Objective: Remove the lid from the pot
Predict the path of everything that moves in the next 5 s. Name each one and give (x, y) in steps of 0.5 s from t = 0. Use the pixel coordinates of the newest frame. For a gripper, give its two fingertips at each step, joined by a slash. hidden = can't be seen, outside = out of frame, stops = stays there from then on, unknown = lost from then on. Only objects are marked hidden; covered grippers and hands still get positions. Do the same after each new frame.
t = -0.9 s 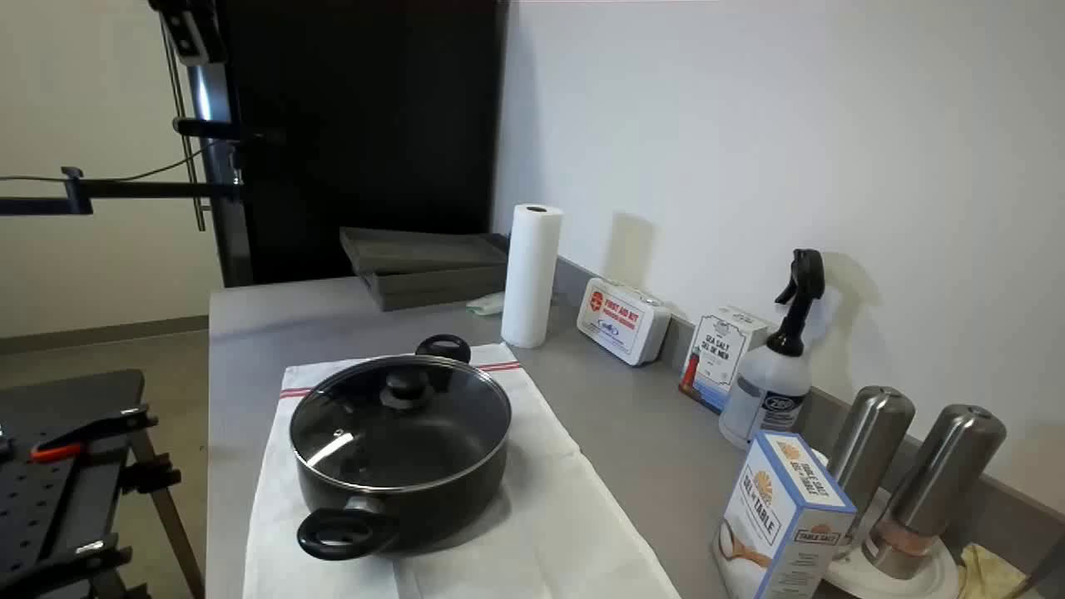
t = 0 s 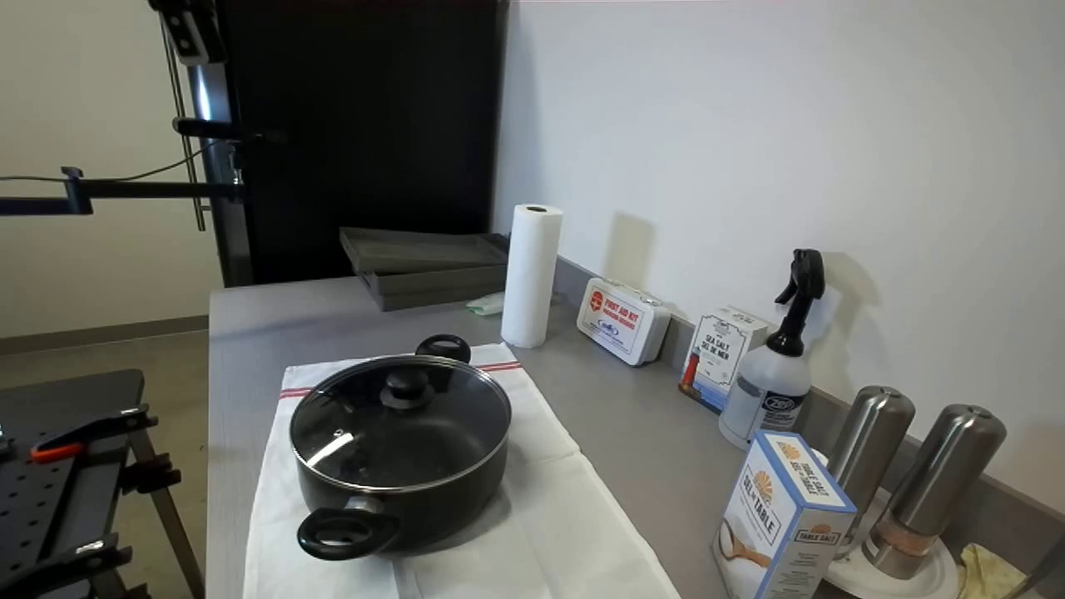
gripper: (199, 63)/(220, 63) (211, 107)/(236, 102) (234, 182)/(262, 166) (256, 255)/(284, 229) (278, 309)/(303, 277) (308, 350)/(331, 312) (351, 369)/(368, 330) (374, 392)/(388, 352) (389, 405)/(400, 365) (400, 408)/(409, 373) (407, 400)/(412, 378)

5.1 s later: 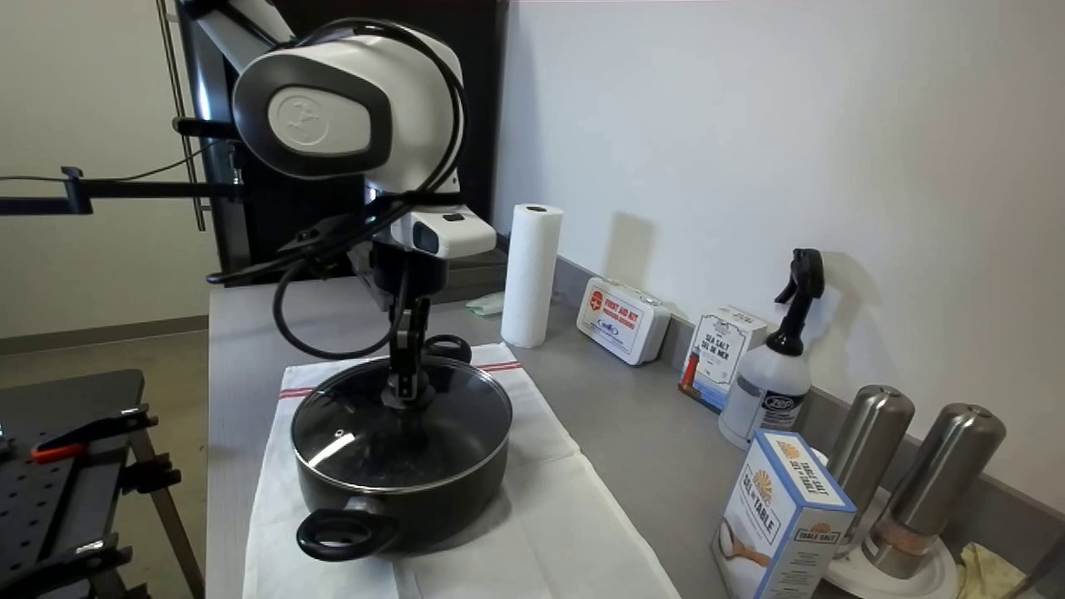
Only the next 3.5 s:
glass pot lid: (403, 421) (402, 408) (368, 358) (329, 321) (290, 285) (288, 294) (304, 321) (321, 345)
gripper: (407, 400)/(412, 378) (409, 387)/(413, 366) (376, 333)/(381, 316) (332, 274)/(331, 264) (304, 259)/(297, 252) (300, 269)/(289, 263) (320, 301)/(307, 294) (335, 329)/(321, 321)

